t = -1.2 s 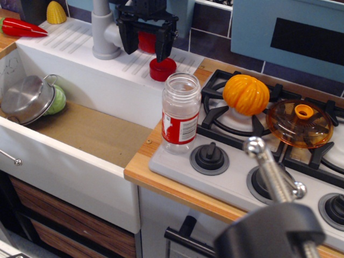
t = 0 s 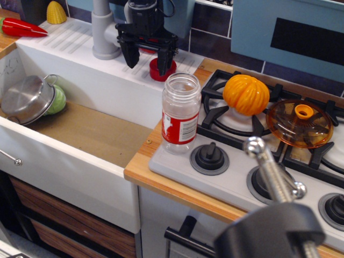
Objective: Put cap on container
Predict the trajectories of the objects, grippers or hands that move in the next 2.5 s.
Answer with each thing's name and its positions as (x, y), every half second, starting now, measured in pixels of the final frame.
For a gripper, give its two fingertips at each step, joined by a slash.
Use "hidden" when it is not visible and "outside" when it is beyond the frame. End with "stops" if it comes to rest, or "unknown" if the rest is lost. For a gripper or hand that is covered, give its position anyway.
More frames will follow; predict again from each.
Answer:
red cap: (163, 69) (163, 69) (161, 69) (183, 48) (205, 27) (223, 10)
black gripper: (132, 68)/(163, 75) (140, 64)/(170, 70) (146, 72)/(175, 75) (166, 51)/(199, 54) (186, 31)/(223, 33) (202, 15)/(242, 16)

